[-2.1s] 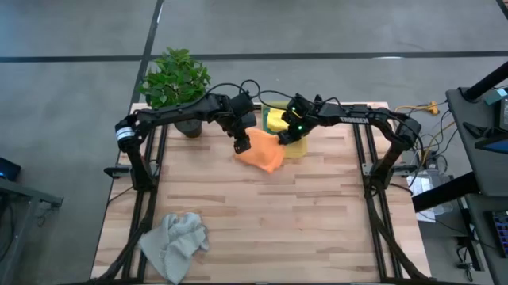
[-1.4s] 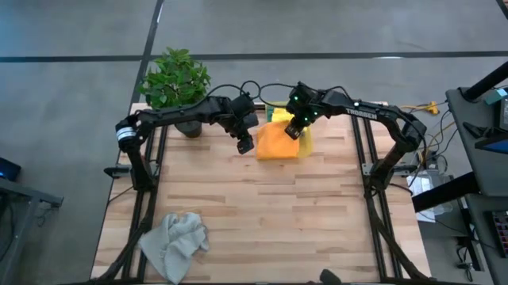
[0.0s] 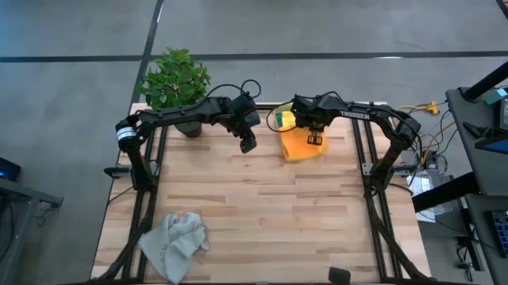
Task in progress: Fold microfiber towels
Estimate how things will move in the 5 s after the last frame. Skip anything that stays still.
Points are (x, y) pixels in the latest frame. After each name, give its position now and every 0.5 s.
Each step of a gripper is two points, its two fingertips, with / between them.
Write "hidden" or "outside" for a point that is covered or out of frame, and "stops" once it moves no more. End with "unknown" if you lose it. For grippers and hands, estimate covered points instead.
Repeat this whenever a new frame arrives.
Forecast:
robot's left gripper: (252, 134)/(255, 142) (252, 134)/(256, 141) (253, 135)/(257, 143) (254, 135)/(257, 143) (255, 135)/(259, 142) (255, 135)/(259, 142) (254, 136)/(258, 144) (260, 143)/(263, 150) (268, 140)/(272, 147) (265, 135)/(269, 142) (226, 161)/(225, 171)
robot's right gripper: (316, 126)/(316, 126) (312, 125)/(314, 120) (308, 124)/(308, 124) (310, 123)/(310, 123) (296, 131)/(296, 131) (287, 130)/(287, 130) (294, 122)/(294, 122) (329, 142)/(329, 142) (325, 149)/(325, 149) (324, 141)/(324, 141) (316, 129)/(316, 129)

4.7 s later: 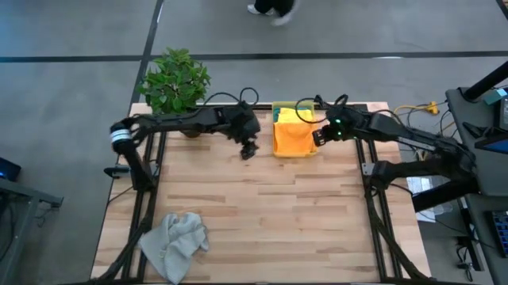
grey towel: (174, 244) (174, 244) (174, 244) (174, 244) (174, 244) (192, 239) (215, 230) (249, 206) (256, 183) stops
robot's left gripper: (258, 137)/(260, 146) (212, 177)/(210, 188) (181, 207)/(180, 217) (161, 209)/(164, 218) (166, 217)/(168, 225) (175, 228)/(175, 228) (206, 213)/(206, 213) (245, 178)/(245, 178) (254, 167)/(254, 167) (260, 164)/(260, 164) (258, 169)/(258, 169)
robot's right gripper: (319, 132)/(319, 132) (314, 133)/(314, 133) (297, 148)/(297, 148) (292, 157)/(292, 157) (293, 156)/(293, 156) (290, 161)/(290, 161) (284, 175)/(284, 175) (277, 193)/(277, 190) (276, 185)/(275, 177) (273, 171)/(274, 161) (273, 167)/(273, 159)

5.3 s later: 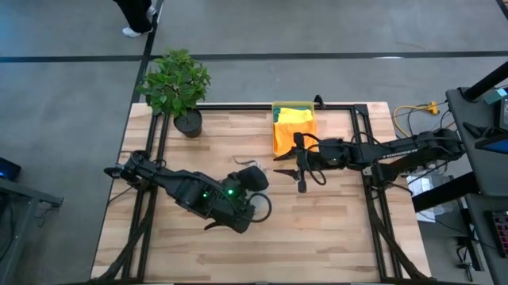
grey towel: (250, 186) (251, 185) (256, 184) (261, 183) (266, 182) (267, 184) (264, 191) (252, 187) (246, 184) stops
robot's left gripper: (257, 170)/(257, 170) (258, 171)/(258, 171) (257, 171)/(257, 171) (257, 171)/(257, 171) (249, 170)/(249, 170) (243, 181)/(243, 181) (232, 189)/(232, 189) (230, 155)/(230, 155) (230, 163)/(230, 163) stops
robot's right gripper: (273, 170)/(273, 161) (263, 168)/(263, 159) (262, 170)/(262, 164) (272, 163)/(272, 163) (307, 158)/(307, 158) (307, 158)/(307, 158) (306, 169)/(306, 169) (298, 163)/(298, 163) (252, 175)/(253, 168) (242, 172)/(243, 162) (243, 175)/(243, 173)

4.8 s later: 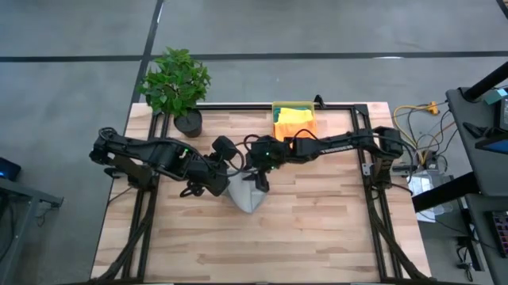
grey towel: (245, 187) (250, 183) (268, 193) (268, 234) (274, 246) (281, 238) (283, 230) (285, 223) (281, 218) (273, 217) (277, 253)
robot's left gripper: (228, 166)/(228, 166) (225, 165)/(225, 165) (234, 184)/(234, 184) (228, 227)/(228, 227) (237, 232)/(237, 232) (242, 212)/(242, 212) (249, 212)/(249, 212) (249, 210)/(249, 210) (245, 219)/(245, 219) (238, 233)/(238, 233) (243, 223)/(243, 223)
robot's right gripper: (243, 178)/(243, 170) (256, 169)/(256, 169) (281, 183)/(281, 183) (293, 223)/(293, 223) (291, 236)/(291, 236) (291, 213)/(291, 213) (294, 214)/(294, 212) (295, 202)/(295, 202) (296, 204)/(296, 204) (292, 223)/(292, 223) (289, 217)/(289, 217)

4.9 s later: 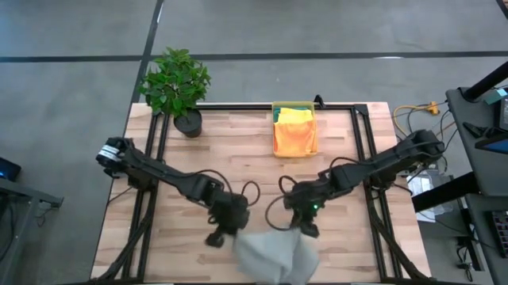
grey towel: (276, 256) (278, 238) (279, 222) (275, 214) (272, 207) (249, 180) (244, 206) (218, 240) (202, 255) (217, 246) (235, 233)
robot's left gripper: (236, 239)/(236, 239) (241, 209)/(241, 209) (241, 212)/(241, 212) (242, 213)/(242, 213) (234, 197)/(234, 197) (224, 170)/(224, 170) (210, 196)/(210, 196) (186, 234)/(186, 234) (203, 237)/(203, 237) (241, 220)/(241, 220) (265, 182)/(265, 182)
robot's right gripper: (289, 228)/(289, 228) (291, 204)/(291, 204) (288, 198)/(289, 196) (286, 192)/(286, 192) (292, 168)/(292, 168) (294, 150)/(294, 150) (298, 185)/(298, 185) (302, 236)/(302, 236) (309, 247)/(309, 247) (317, 249)/(317, 249) (322, 259)/(322, 259)

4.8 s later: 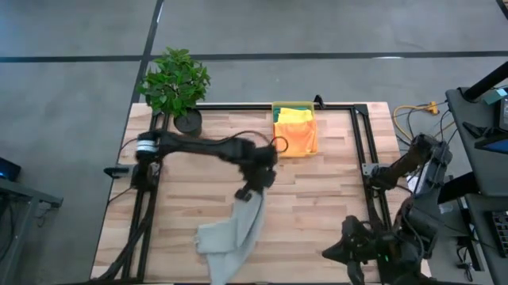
grey towel: (232, 237) (239, 227) (244, 221) (244, 221) (244, 221) (244, 221) (242, 220) (240, 222) (237, 226) stops
robot's left gripper: (262, 194)/(262, 194) (268, 172)/(268, 173) (248, 171)/(252, 177) (235, 185)/(242, 187) (238, 189)/(245, 191) (249, 187)/(250, 187) (250, 180)/(250, 180) (227, 187)/(227, 187) (205, 189)/(205, 189) (209, 180)/(209, 180) (207, 182)/(207, 182)
robot's right gripper: (323, 254)/(323, 254) (322, 255)/(322, 255) (326, 241)/(326, 241) (326, 239)/(326, 239) (327, 240)/(327, 240) (327, 241)/(327, 241) (311, 227)/(311, 227) (268, 206)/(268, 206) (237, 171)/(237, 170) (218, 180)/(216, 174) (217, 181)/(215, 175)

